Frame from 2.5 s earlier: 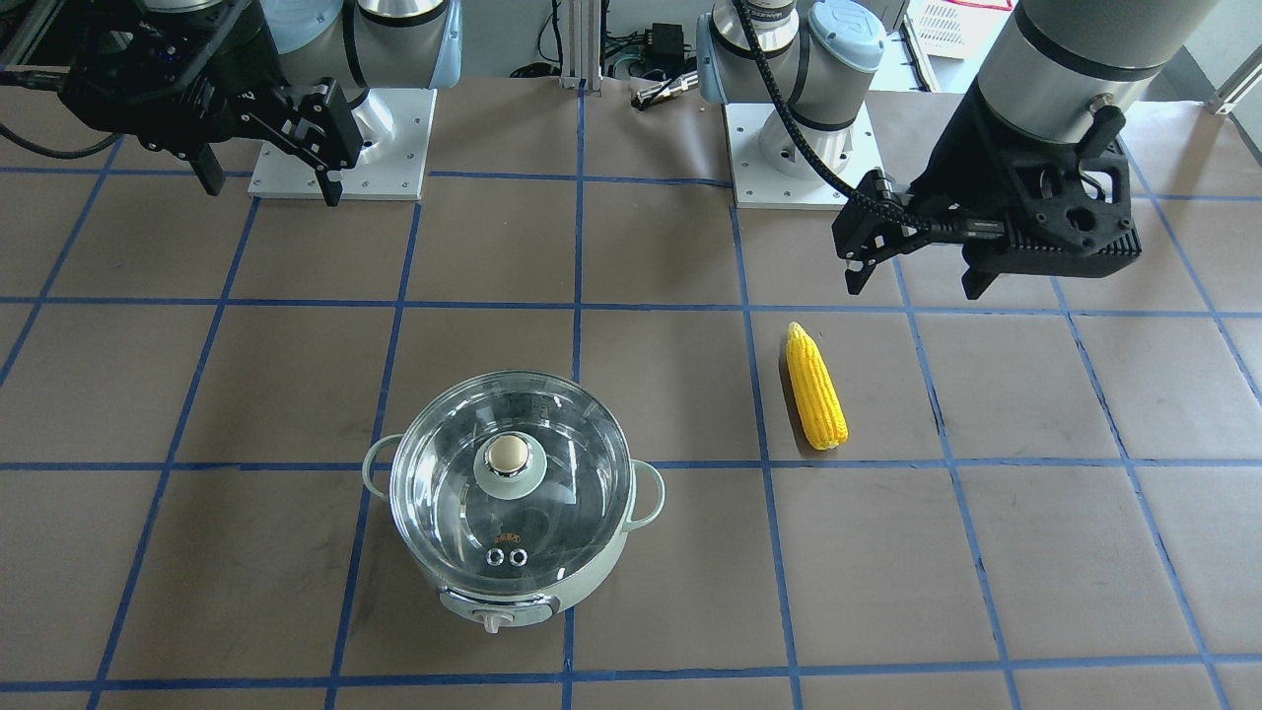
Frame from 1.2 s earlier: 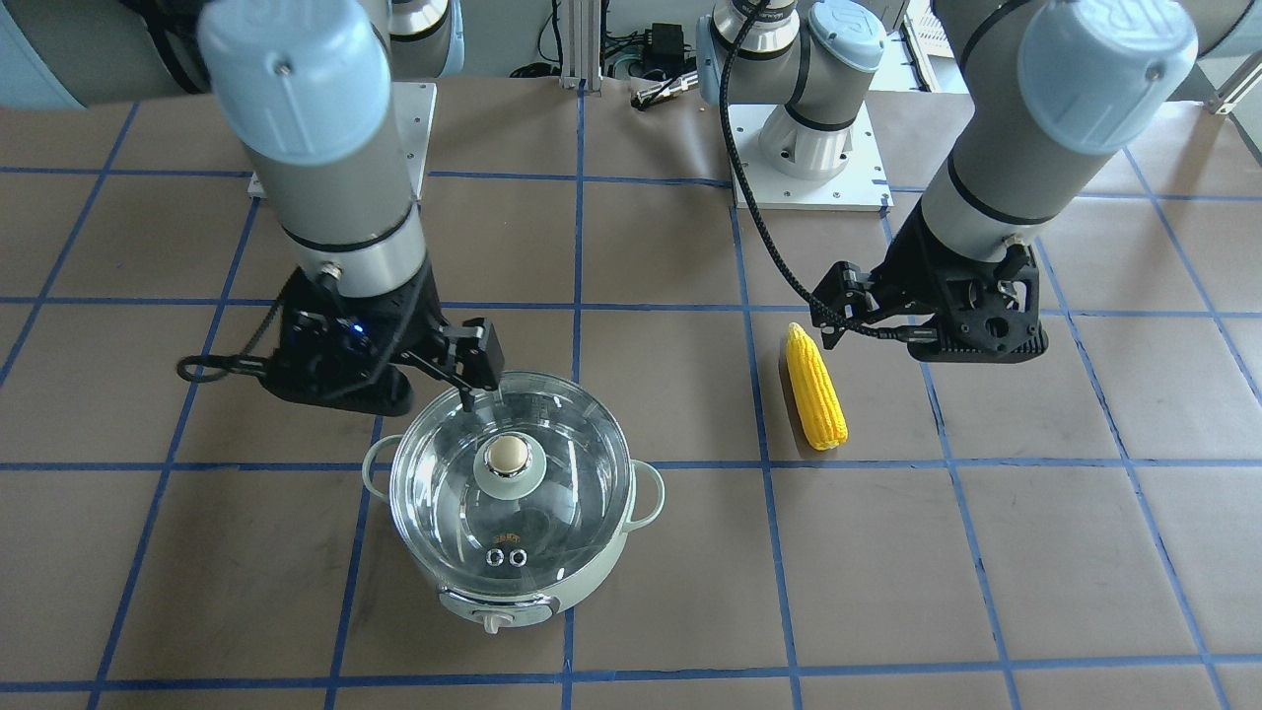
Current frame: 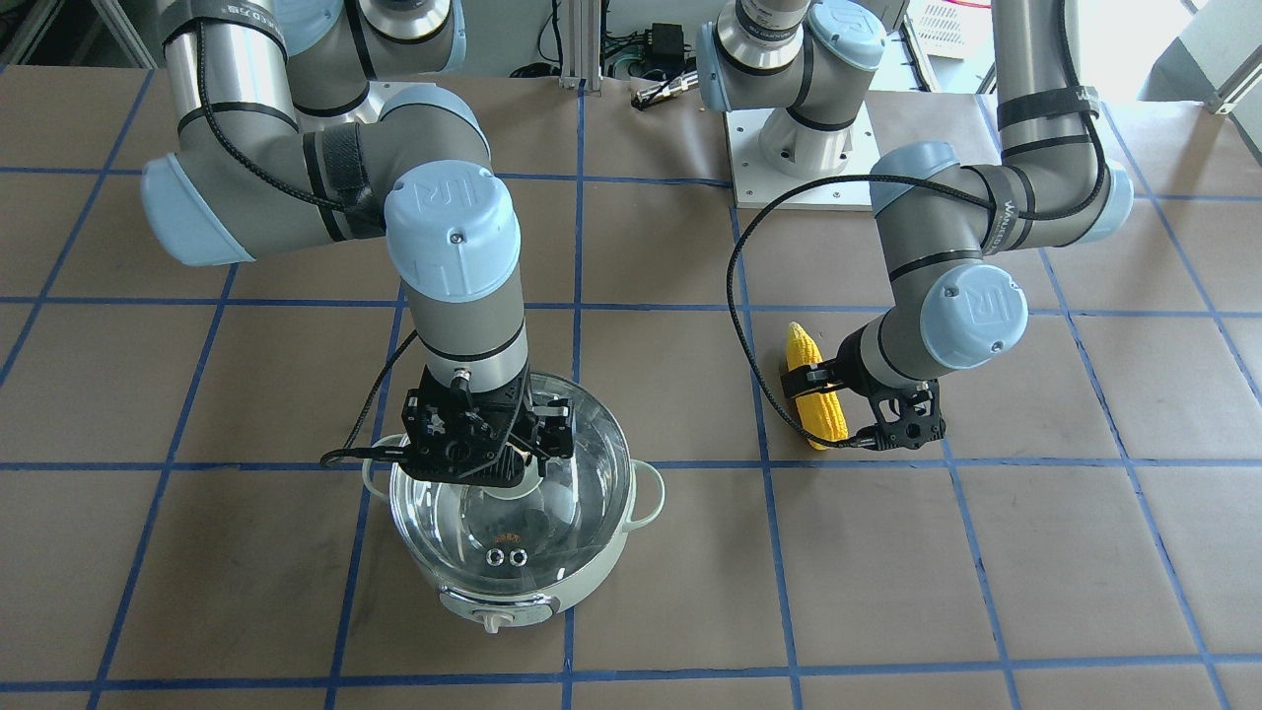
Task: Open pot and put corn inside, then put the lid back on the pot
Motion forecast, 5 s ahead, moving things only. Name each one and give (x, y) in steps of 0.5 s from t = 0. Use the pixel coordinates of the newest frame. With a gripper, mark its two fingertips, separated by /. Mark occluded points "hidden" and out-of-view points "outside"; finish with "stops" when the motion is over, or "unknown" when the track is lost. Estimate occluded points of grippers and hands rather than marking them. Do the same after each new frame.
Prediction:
glass pot lid: (511, 479) (505, 479) (500, 450) (405, 333) (335, 271) (303, 269) (271, 267) stops
yellow corn cob: (814, 389) (814, 389) (814, 389) (816, 383) (775, 397) (700, 425) (626, 454) (561, 478) (508, 499) (515, 500) (522, 501)
robot's left gripper: (859, 378)/(795, 391) (847, 380)/(785, 393) (842, 405)/(782, 416) (826, 408)/(796, 412) (829, 392)/(801, 396) (792, 402)/(764, 404) (653, 480)/(618, 480) (540, 524)/(506, 524) (536, 536)/(502, 535) (561, 536)/(519, 536) (575, 538)/(496, 536)
robot's right gripper: (541, 475)/(458, 468) (527, 476)/(476, 472) (527, 459)/(477, 455) (454, 316)/(398, 315) (310, 242)/(250, 242) (293, 244)/(233, 245) stops

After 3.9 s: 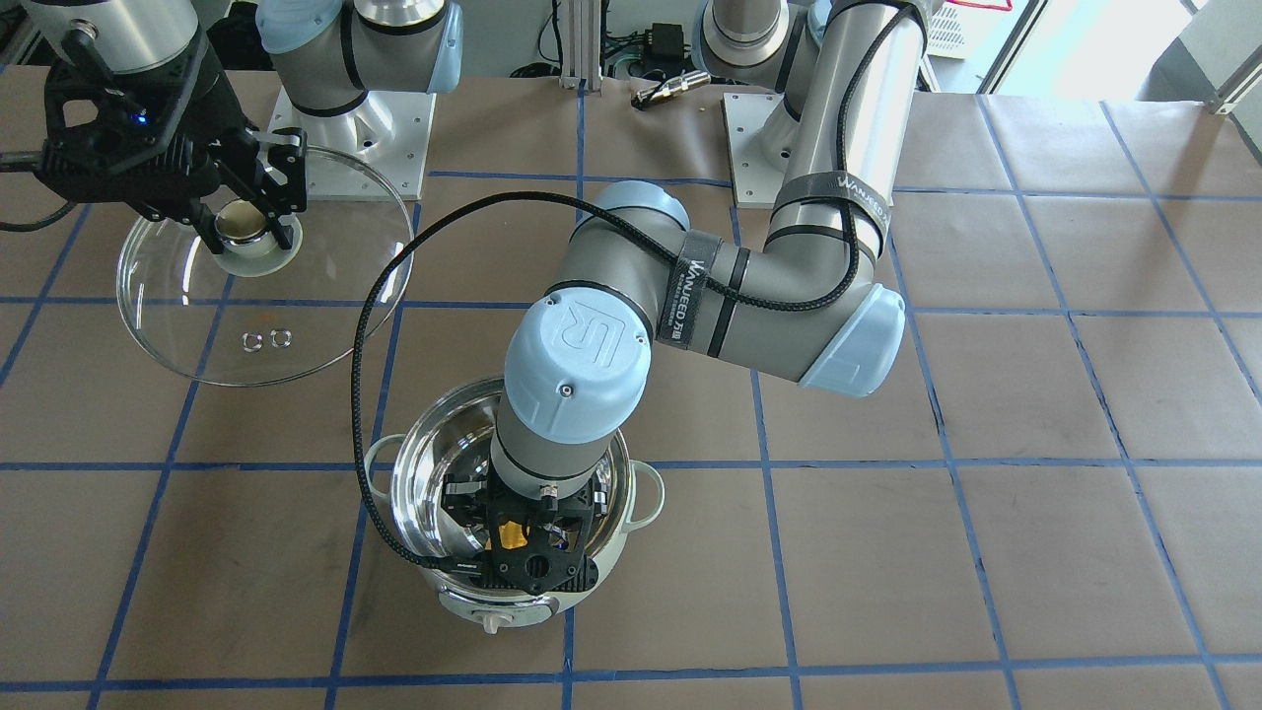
glass pot lid: (266, 266) (266, 266) (266, 265) (297, 295) (400, 398) (479, 462) (506, 476) stops
robot's left gripper: (532, 536)/(498, 535) (558, 534)/(523, 534) (575, 540)/(497, 538) (599, 482)/(507, 472) (746, 385)/(645, 370) (895, 308)/(798, 303) stops
robot's right gripper: (286, 246)/(225, 249) (291, 244)/(231, 247) (290, 244)/(230, 247) (285, 256)/(224, 259) (392, 386)/(333, 390) (519, 462)/(466, 461) (533, 467)/(485, 462) (536, 470)/(488, 466) (537, 472)/(489, 468) (536, 471)/(488, 469) (538, 481)/(490, 479)

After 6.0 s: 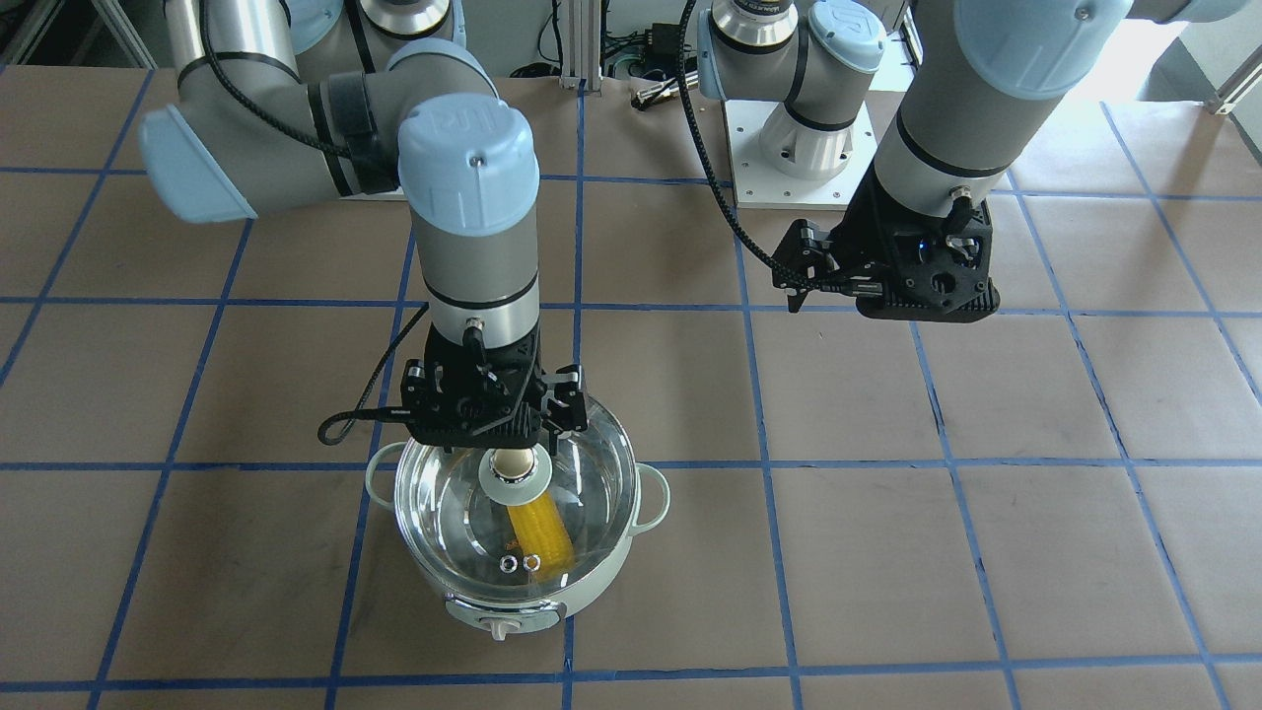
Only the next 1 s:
robot's right gripper: (549, 454)/(455, 450) (489, 287)/(386, 278) (341, 246)/(232, 232)

